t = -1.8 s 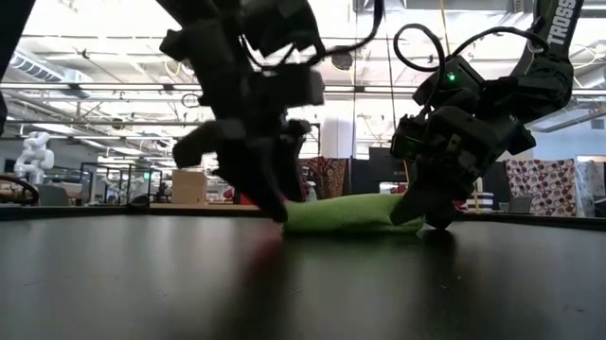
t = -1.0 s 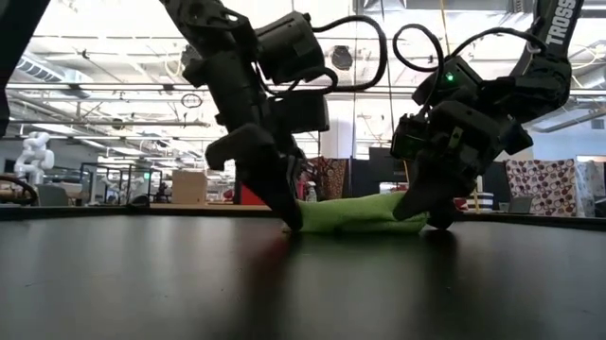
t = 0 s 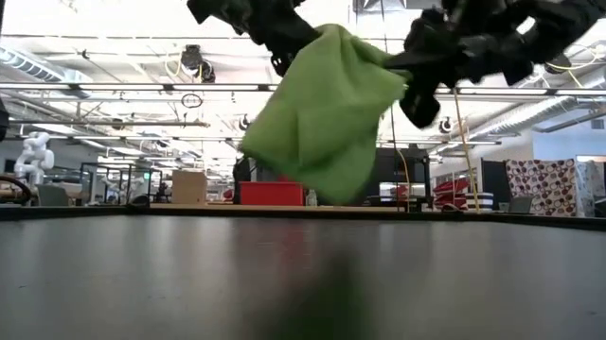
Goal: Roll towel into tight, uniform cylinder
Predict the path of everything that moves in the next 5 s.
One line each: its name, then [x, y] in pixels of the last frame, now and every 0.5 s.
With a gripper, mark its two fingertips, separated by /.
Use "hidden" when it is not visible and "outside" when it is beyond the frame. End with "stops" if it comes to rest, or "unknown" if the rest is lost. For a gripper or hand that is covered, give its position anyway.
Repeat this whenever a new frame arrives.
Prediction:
green microfiber towel: [326, 113] [334, 110] [333, 125] [339, 125] [360, 131] [366, 172] [360, 214] [351, 218] [350, 218] [351, 218] [357, 218]
left gripper: [319, 37]/[317, 36] [312, 49]/[311, 47] [307, 58]/[306, 55] [306, 54]/[304, 52] [302, 53]/[300, 51] [298, 104]/[296, 102] [298, 204]/[296, 202] [293, 212]/[291, 209] [292, 212]/[290, 210] stops
right gripper: [383, 64]/[386, 64] [371, 59]/[374, 57] [374, 71]/[377, 69] [382, 70]/[385, 69] [400, 54]/[403, 54] [402, 107]/[405, 106] [384, 196]/[388, 194] [380, 182]/[385, 180] [378, 200]/[374, 195] [380, 211]/[372, 204] [392, 205]/[386, 200]

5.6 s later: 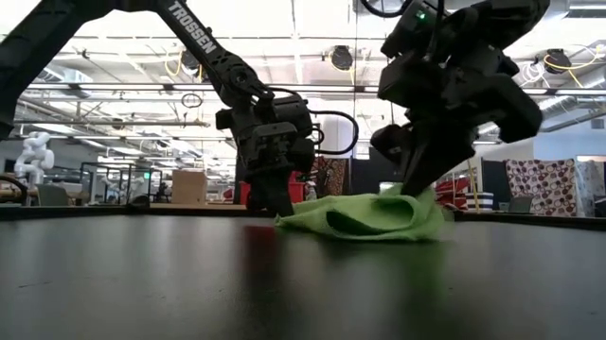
right gripper: [407, 198]/[403, 195] [441, 217]/[436, 212] [460, 211]/[451, 207] [455, 166]/[438, 168] [456, 181]/[432, 181] [452, 223]/[428, 218] [450, 196]/[419, 196] [463, 217]/[420, 212] [440, 237]/[416, 228] [422, 216]/[413, 212] [427, 180]/[404, 184]

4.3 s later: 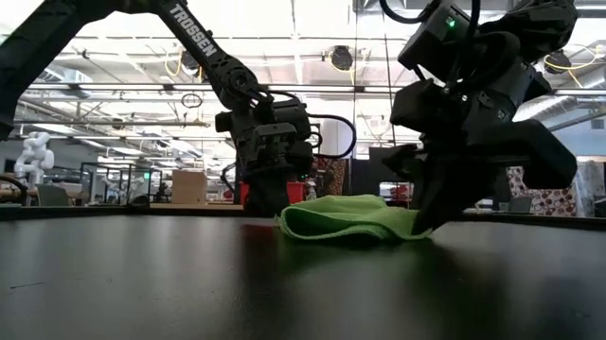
green microfiber towel: [353, 218] [357, 219] [359, 219] [360, 219] [361, 219] [358, 208] [356, 194] [357, 187] [374, 207] [379, 211] [382, 212]
left gripper: [288, 219]/[285, 217] [288, 219]/[285, 217] [288, 219]/[285, 217] [288, 219]/[285, 217] [288, 219]/[285, 217] [290, 205]/[289, 202] [294, 187]/[294, 184] [293, 178]/[297, 175] [276, 200]/[290, 202] [268, 205]/[288, 212] [266, 193]/[288, 200]
right gripper: [416, 235]/[415, 228] [431, 187]/[409, 190] [408, 186]/[392, 187] [376, 196]/[373, 194] [374, 211]/[373, 207] [380, 196]/[380, 191] [388, 173]/[389, 168] [403, 164]/[403, 156] [443, 202]/[432, 188] [460, 191]/[434, 184] [466, 187]/[429, 181]

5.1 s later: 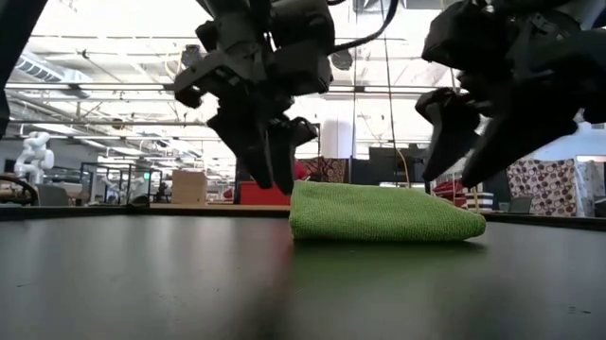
green microfiber towel: [382, 212] [382, 212] [384, 218] [385, 217] [386, 217] [384, 218] [387, 218] [399, 217] [408, 216] stops
left gripper: [267, 188]/[288, 195] [282, 164]/[308, 168] [281, 228]/[309, 216] [282, 239]/[312, 220] [291, 238]/[315, 220] [298, 236]/[316, 219] [309, 226]/[316, 215] [321, 209]/[317, 207] [331, 200]/[320, 203] [336, 203]/[323, 206] [336, 208]/[323, 209]
right gripper: [466, 187]/[427, 180] [468, 196]/[436, 185] [483, 225]/[456, 207] [473, 215]/[454, 199] [464, 197]/[437, 186] [456, 226]/[436, 205] [451, 237]/[450, 219] [473, 236]/[474, 219] [489, 231]/[489, 215] [500, 200]/[482, 194] [506, 180]/[467, 178]

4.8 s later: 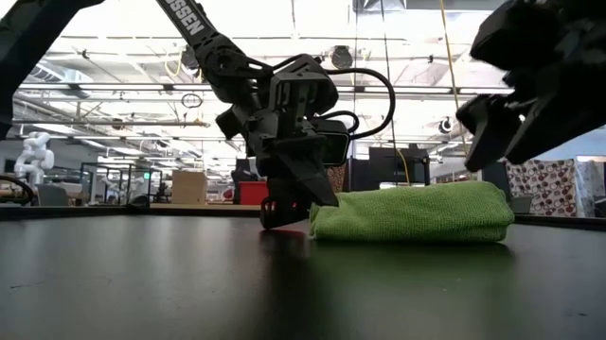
left gripper: [337, 206]/[324, 208] [334, 211]/[321, 211] [332, 214]/[320, 213] [321, 207]/[314, 205] [316, 188]/[320, 187] [305, 185]/[326, 182] [300, 198]/[326, 189] [301, 173]/[325, 163] [307, 169]/[332, 156] [310, 223]/[334, 196] [323, 233]/[332, 213]
right gripper: [511, 162]/[471, 170] [499, 206]/[462, 191] [478, 243]/[455, 207] [474, 241]/[465, 216] [486, 241]/[482, 221] [502, 240]/[485, 217] [502, 238]/[472, 211] [500, 238]/[467, 210] [499, 238]/[467, 210] [497, 237]/[467, 210] [493, 236]/[467, 210]

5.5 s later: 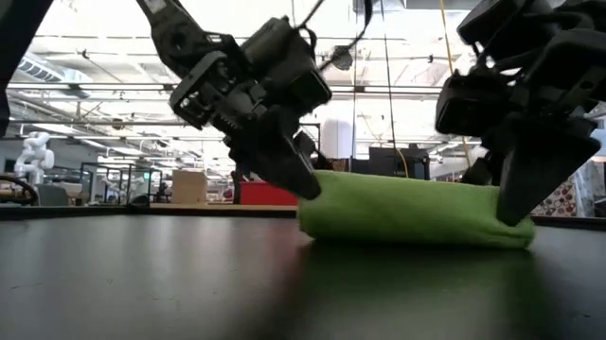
green microfiber towel: [413, 210] [407, 210] [409, 211] [410, 212] [402, 218] [392, 219] [402, 216] [401, 217] [401, 221] [398, 213] [367, 209]
left gripper: [316, 196]/[317, 184] [320, 195]/[294, 229] [327, 198]/[301, 222] [333, 201]/[309, 216] [329, 201]/[307, 216] [312, 201]/[296, 224] [312, 190]/[319, 189] [308, 192]/[341, 176] [292, 241]/[329, 210] [307, 232]/[316, 207] [283, 220]/[277, 210]
right gripper: [507, 225]/[478, 200] [472, 155]/[468, 151] [479, 178]/[458, 168] [486, 201]/[448, 184] [478, 246]/[462, 212] [451, 241]/[454, 217] [465, 236]/[449, 210] [461, 234]/[446, 209] [458, 233]/[445, 209] [451, 213]/[440, 192] [435, 175]/[427, 166]

